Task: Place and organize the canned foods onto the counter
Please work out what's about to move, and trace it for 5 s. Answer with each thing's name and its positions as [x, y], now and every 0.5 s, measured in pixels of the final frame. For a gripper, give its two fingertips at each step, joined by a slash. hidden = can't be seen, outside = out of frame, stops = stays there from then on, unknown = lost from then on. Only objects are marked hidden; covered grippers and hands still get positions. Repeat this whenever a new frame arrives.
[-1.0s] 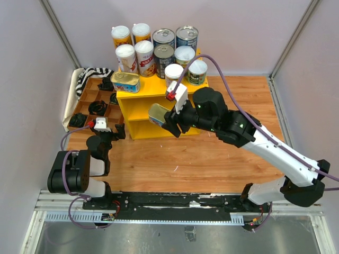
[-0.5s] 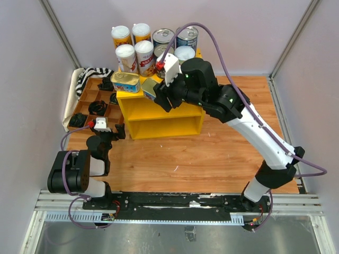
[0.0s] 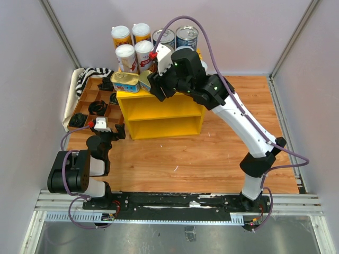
robot's right gripper: [152, 90]/[161, 81] [152, 89]/[161, 80] [147, 87]/[159, 75] [144, 85]/[157, 72] [143, 84]/[153, 73] [141, 85]/[146, 79] [145, 85]/[149, 80] [150, 83]/[154, 77] [140, 86]/[146, 74] [126, 95]/[129, 81] [122, 95]/[124, 84]

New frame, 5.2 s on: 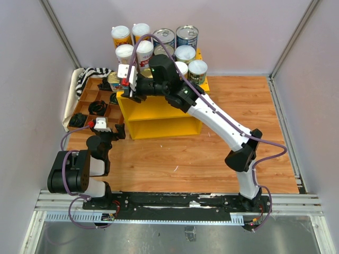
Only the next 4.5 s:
robot's right gripper: [121, 95]/[123, 86] [120, 95]/[121, 86] [122, 84]/[123, 75] [123, 84]/[124, 78] [125, 81]/[125, 80] [129, 83]/[130, 78] [127, 70]/[129, 62] [173, 61]/[187, 43] [236, 88]/[259, 89] [237, 115]/[256, 120]

